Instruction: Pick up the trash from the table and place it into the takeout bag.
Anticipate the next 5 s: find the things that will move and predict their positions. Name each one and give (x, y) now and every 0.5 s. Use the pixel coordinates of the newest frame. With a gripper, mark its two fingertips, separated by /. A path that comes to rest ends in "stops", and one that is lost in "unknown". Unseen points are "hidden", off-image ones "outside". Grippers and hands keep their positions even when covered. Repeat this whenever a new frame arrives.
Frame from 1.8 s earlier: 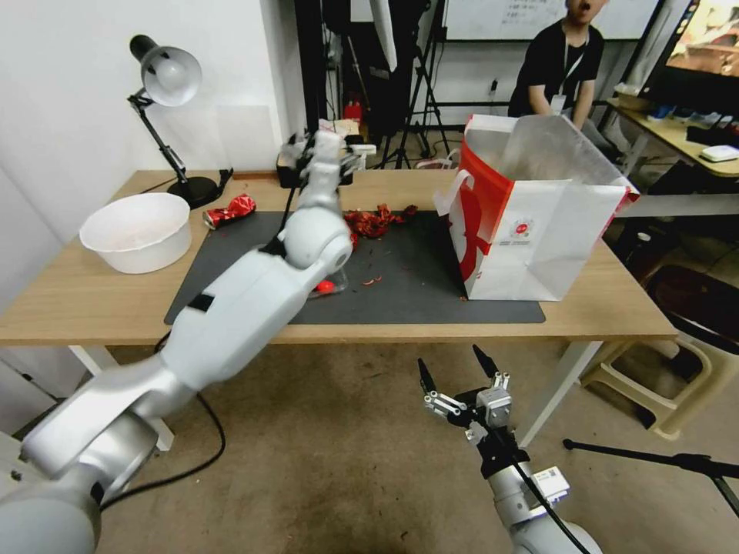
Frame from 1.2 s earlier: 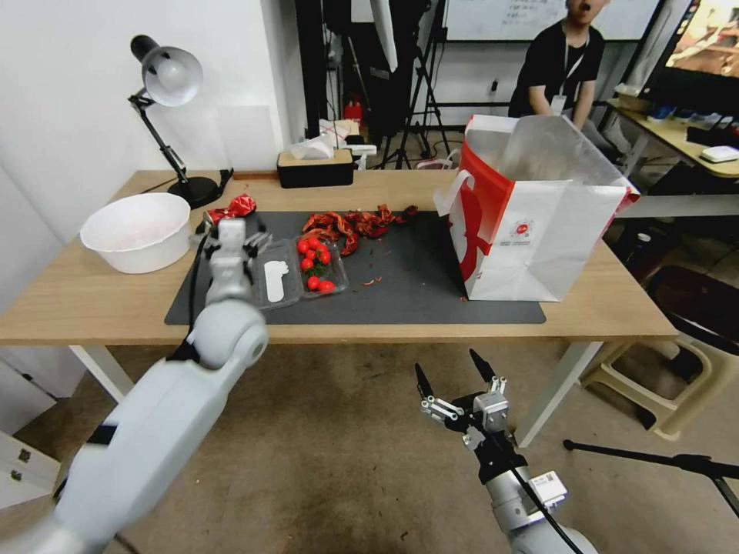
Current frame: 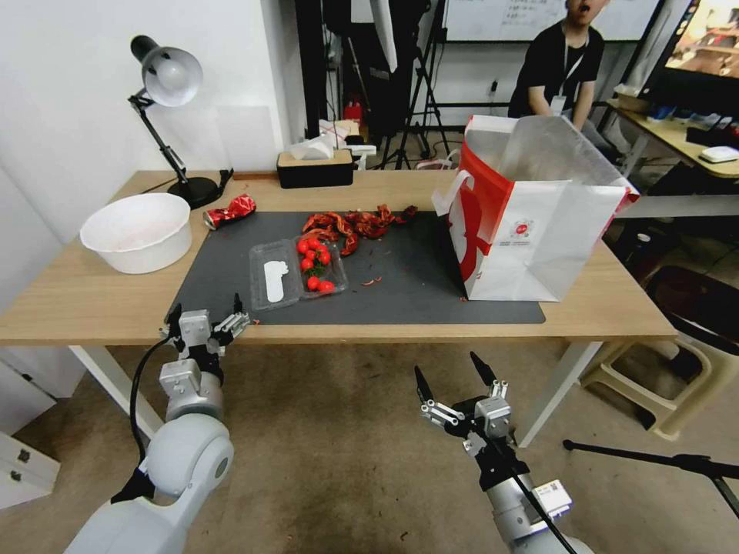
crushed red soda can: (230, 211) (230, 211) (230, 211) (230, 211) (230, 211) (230, 211) (230, 211) (229, 211) (228, 210) (244, 202) (304, 150)
robot's left gripper: (182, 300)/(238, 290) (185, 302)/(239, 293) (184, 240)/(237, 240) (217, 189)/(260, 207) (217, 172)/(258, 194) (220, 169)/(252, 199) (212, 184)/(235, 219) (212, 193)/(232, 226) (210, 203)/(219, 220) (219, 208)/(225, 218) (289, 159)/(298, 167)

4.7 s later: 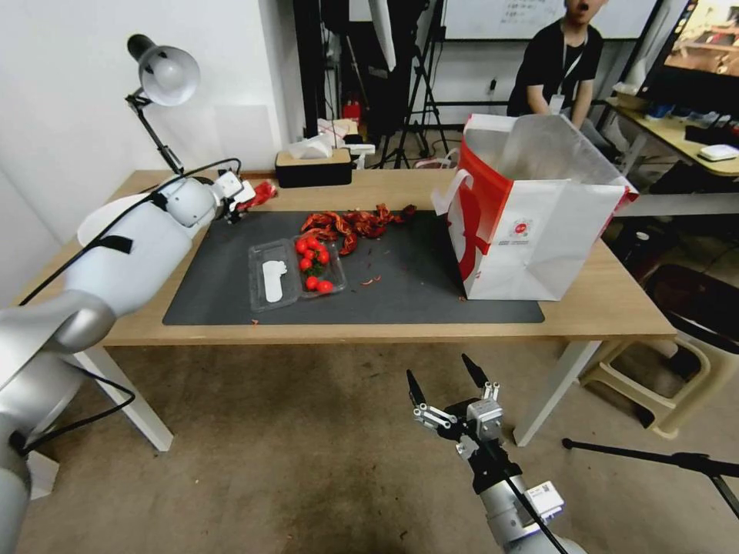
crushed red soda can: (253, 198) (347, 121) (450, 72) (531, 77) hidden hidden hidden hidden hidden hidden hidden
robot's left gripper: (240, 199)/(247, 208) (345, 122)/(355, 129) (442, 85)/(453, 90) (531, 89)/(542, 98) (524, 122)/(541, 141) (495, 102)/(530, 137) (364, 131)/(414, 144) (231, 194)/(285, 197) (199, 255)/(256, 252) (191, 305)/(250, 300) (176, 357)/(237, 350)
robot's right gripper: (461, 357)/(408, 373) (461, 360)/(408, 376) (464, 364)/(410, 380) (465, 366)/(411, 383) (466, 367)/(411, 383) (463, 365)/(408, 381) (462, 364)/(408, 381) (464, 358)/(410, 375) (469, 356)/(414, 371) (471, 356)/(416, 370) (497, 342)/(440, 350)

